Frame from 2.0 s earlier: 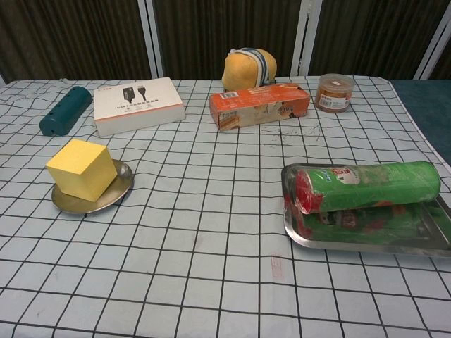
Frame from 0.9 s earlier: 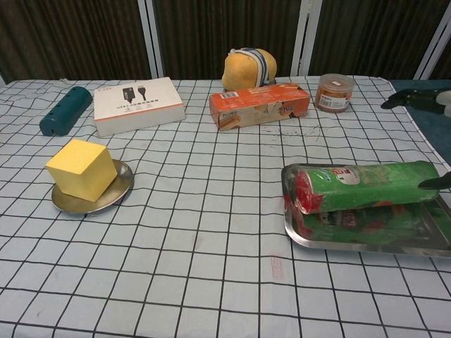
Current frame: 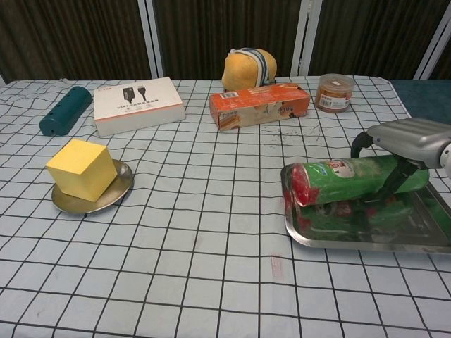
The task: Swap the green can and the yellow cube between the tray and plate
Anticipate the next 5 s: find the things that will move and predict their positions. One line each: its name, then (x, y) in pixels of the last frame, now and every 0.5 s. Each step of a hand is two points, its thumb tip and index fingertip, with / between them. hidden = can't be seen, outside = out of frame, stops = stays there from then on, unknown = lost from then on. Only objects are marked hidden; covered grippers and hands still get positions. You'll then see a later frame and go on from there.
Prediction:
green chips can: (359, 180) (346, 144) (249, 104) (215, 120) (194, 136) (189, 145) stops
left robot hand: outside outside outside outside outside outside outside outside (18, 161)/(51, 102) (47, 175)/(82, 120) (56, 185)/(90, 135)
right robot hand: (364, 199)/(354, 159) (340, 166)/(340, 124) (246, 127)/(250, 84) (215, 140)/(219, 103) (201, 151)/(200, 109) (215, 150)/(201, 89) (274, 156)/(246, 78) outside outside outside outside

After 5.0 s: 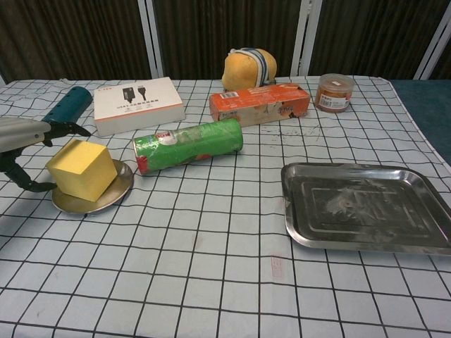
yellow cube: (82, 170) (82, 170) (84, 168) (89, 161) (112, 158) (144, 192) (158, 211) stops
left robot hand: (56, 185)/(90, 135) (66, 187)/(96, 137) (72, 186)/(97, 142) (78, 177)/(98, 132) (99, 177)/(121, 125) (129, 211)/(158, 160) (126, 229)/(167, 175) (102, 183)/(145, 128) (124, 151)/(161, 100) (172, 160)/(200, 114) (173, 166)/(201, 122)

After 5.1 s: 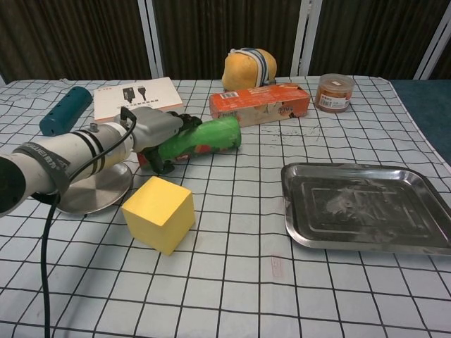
green chips can: (187, 144) (190, 143) (172, 132) (110, 148) (85, 159) (81, 166) (73, 175) stops
left robot hand: (173, 168)/(202, 123) (175, 166)/(202, 122) (159, 154)/(184, 109) (98, 171)/(127, 124) (73, 181)/(102, 132) (66, 188)/(97, 139) (47, 185)/(82, 135) outside outside outside outside
right robot hand: outside outside outside outside outside outside outside outside (447, 215)/(408, 99) (310, 236)/(263, 140) (221, 235)/(188, 154)

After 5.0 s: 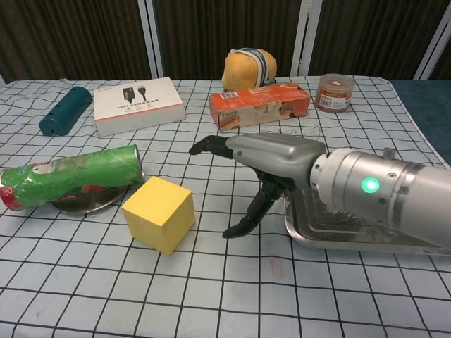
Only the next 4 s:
yellow cube: (159, 214) (159, 214) (158, 214) (179, 200) (249, 162) (308, 177) (332, 199) stops
right robot hand: (223, 235)/(190, 153) (187, 232)/(165, 166) (165, 235)/(150, 178) (179, 224)/(169, 167) (246, 184)/(240, 129) (311, 198)/(296, 131) (354, 207)/(329, 123) (382, 187)/(355, 98) outside

